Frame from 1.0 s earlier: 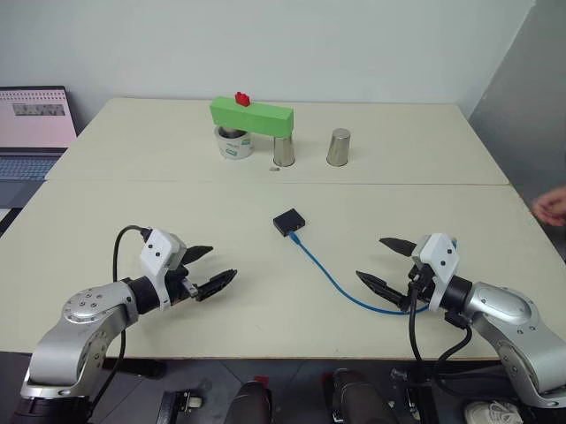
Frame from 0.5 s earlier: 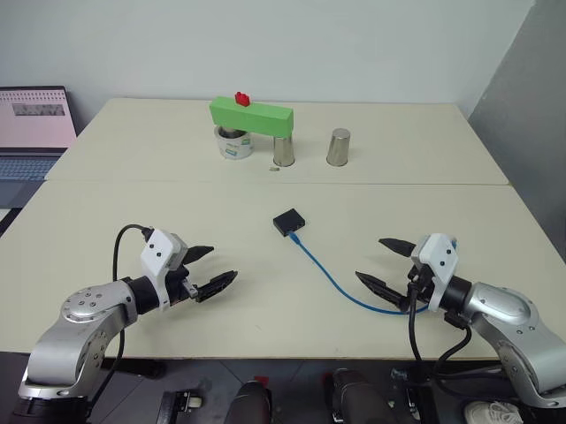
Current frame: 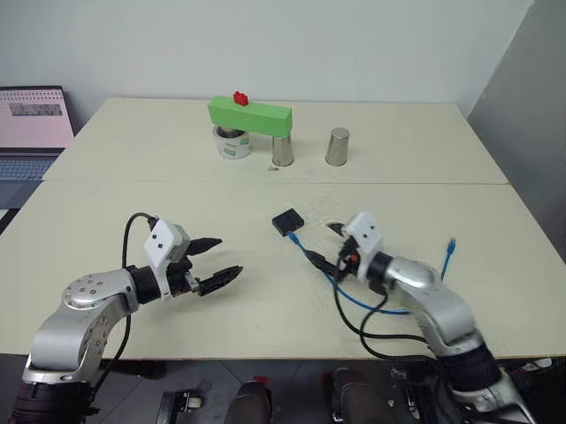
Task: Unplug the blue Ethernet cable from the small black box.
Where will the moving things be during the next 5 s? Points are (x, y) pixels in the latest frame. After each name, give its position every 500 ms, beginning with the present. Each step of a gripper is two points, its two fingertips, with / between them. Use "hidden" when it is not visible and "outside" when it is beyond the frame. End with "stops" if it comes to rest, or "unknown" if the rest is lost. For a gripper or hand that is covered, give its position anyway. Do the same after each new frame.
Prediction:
small black box: (288, 222) (288, 222) (284, 224) (284, 238) (273, 246) (273, 253) (276, 253) (285, 256) stops
blue Ethernet cable: (375, 309) (375, 309) (377, 310) (403, 299) (398, 296) (398, 296) (401, 294) (405, 300) (405, 300) (405, 301) (405, 305)
left gripper: (222, 240)/(243, 267) (218, 242)/(238, 269) (224, 243)/(244, 267) (251, 248)/(263, 263) (262, 248)/(269, 261) (273, 250)/(278, 260) (274, 249)/(278, 259) (284, 253)/(285, 262) stops
right gripper: (326, 224)/(303, 251) (305, 228)/(284, 243) (296, 236)/(291, 241) (307, 241)/(307, 248) (299, 249)/(299, 257) (298, 254)/(298, 262) (306, 250)/(305, 279) (305, 249)/(299, 272) (304, 257)/(297, 278) (300, 260)/(295, 276) (301, 263)/(298, 270)

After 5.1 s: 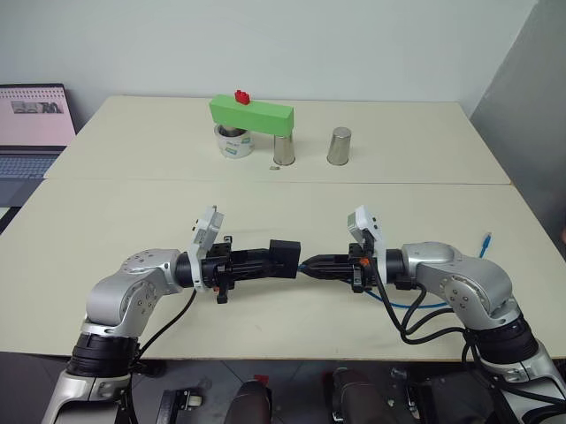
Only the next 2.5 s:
small black box: (285, 259) (273, 256) (265, 247) (243, 238) (216, 226) (188, 214)
blue Ethernet cable: (405, 306) (416, 320) (435, 307) (447, 300) stops
left gripper: (284, 255)/(286, 265) (272, 253)/(272, 263) (264, 245)/(267, 254) (240, 239)/(250, 246) (209, 233)/(228, 238) (179, 227)/(206, 229)
right gripper: (302, 263)/(299, 269) (318, 272)/(317, 279) (352, 232)/(350, 237) (360, 211)/(354, 220) (336, 216)/(328, 233) (312, 220)/(301, 246)

